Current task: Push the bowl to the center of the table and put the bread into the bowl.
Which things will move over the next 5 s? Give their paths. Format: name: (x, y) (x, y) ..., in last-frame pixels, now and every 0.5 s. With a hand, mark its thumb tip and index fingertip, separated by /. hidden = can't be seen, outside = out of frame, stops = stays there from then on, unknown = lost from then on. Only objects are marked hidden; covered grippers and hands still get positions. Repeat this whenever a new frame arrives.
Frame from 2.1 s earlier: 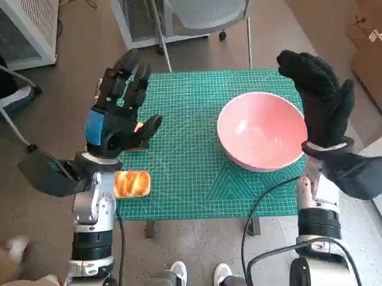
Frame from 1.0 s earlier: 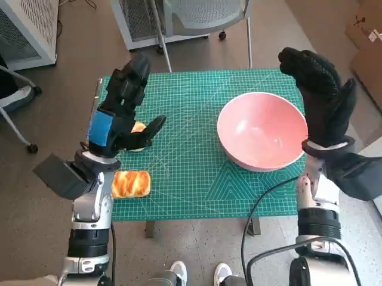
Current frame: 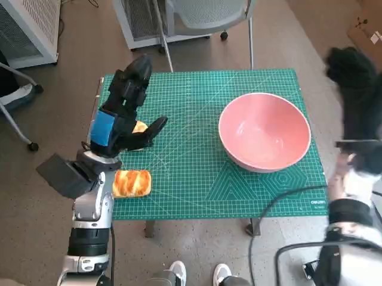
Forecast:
pink bowl: (263, 132) (263, 132) (263, 132) (252, 134) (235, 138) (226, 140) (223, 140) stops
hand on the left: (166, 118)/(146, 56) (165, 117)/(145, 54) (165, 116)/(145, 53) (164, 116)/(140, 52) (160, 117)/(134, 54) (157, 119)/(130, 58) (157, 120)/(130, 59) (157, 121)/(129, 60) (154, 121)/(127, 57) (148, 129)/(126, 57) (134, 152)/(131, 82)
hand on the right: (381, 73)/(333, 52) (381, 76)/(347, 69) (343, 91)/(317, 92) (316, 94)/(292, 98) (297, 88)/(273, 92) (288, 80)/(263, 83) (286, 75)/(260, 78) (305, 63)/(275, 65) (351, 54)/(295, 38) (375, 66)/(299, 35) (379, 75)/(299, 40)

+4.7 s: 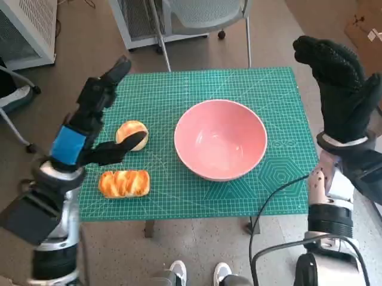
long striped bread: (125, 184) (125, 184) (125, 184) (125, 184) (125, 184) (125, 179) (129, 180) (139, 182) (168, 163) (197, 144) (220, 129)
hand on the left: (144, 134)/(127, 59) (127, 163)/(134, 97) (118, 191)/(140, 136) (117, 198)/(143, 150) (118, 199)/(144, 156) (121, 194)/(143, 160) (126, 194)/(147, 165) (134, 195)/(157, 168) (161, 176)/(187, 150) (188, 157)/(216, 131) (209, 142)/(239, 116)
hand on the right: (377, 75)/(298, 40) (380, 75)/(300, 39) (377, 74)/(296, 41) (372, 71)/(293, 40) (370, 71)/(291, 39) (370, 72)/(291, 39) (370, 71)/(291, 38) (371, 72)/(292, 38) (374, 74)/(295, 40) (377, 77)/(298, 42) (380, 80)/(301, 44)

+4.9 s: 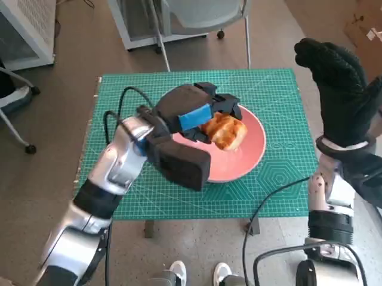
long striped bread: (220, 129) (218, 132) (218, 136) (220, 142) (222, 147) stops
hand on the left: (209, 142)/(240, 116) (208, 143)/(236, 117) (200, 139)/(226, 107) (188, 132)/(213, 89) (170, 125)/(192, 72) (136, 129)/(150, 78) (125, 142)/(135, 93) (127, 151)/(138, 108) (132, 154)/(146, 116) (137, 154)/(153, 120) (134, 151)/(152, 129)
hand on the right: (380, 79)/(300, 44) (381, 84)/(305, 46) (380, 85)/(305, 47) (378, 83)/(302, 47) (377, 81)/(299, 48) (374, 79)/(296, 46) (369, 76)/(293, 44) (367, 76)/(291, 45) (366, 76)/(290, 46) (367, 76)/(290, 46) (371, 77)/(292, 46)

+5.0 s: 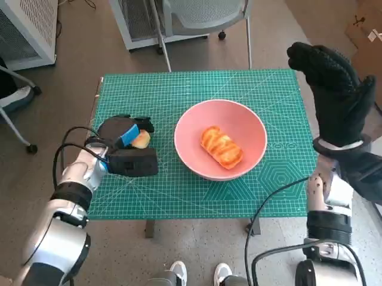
round bread bun: (134, 136) (134, 125) (147, 117) (183, 115) (212, 114) (214, 119) (212, 122) stops
hand on the left: (134, 151)/(152, 129) (138, 140)/(151, 118) (153, 133)/(166, 111) (185, 134)/(204, 113) (211, 134)/(235, 115) (213, 136)/(238, 115) (210, 135)/(238, 101) (211, 128)/(230, 78) (200, 118)/(207, 53) (184, 114)/(179, 38) (175, 116)/(168, 36)
hand on the right: (371, 77)/(292, 46) (370, 79)/(291, 49) (369, 81)/(290, 51) (370, 83)/(290, 52) (371, 86)/(291, 54) (375, 91)/(295, 58) (376, 91)/(296, 57) (367, 88)/(289, 57) (364, 81)/(285, 50) (360, 73)/(280, 42) (355, 65)/(277, 36)

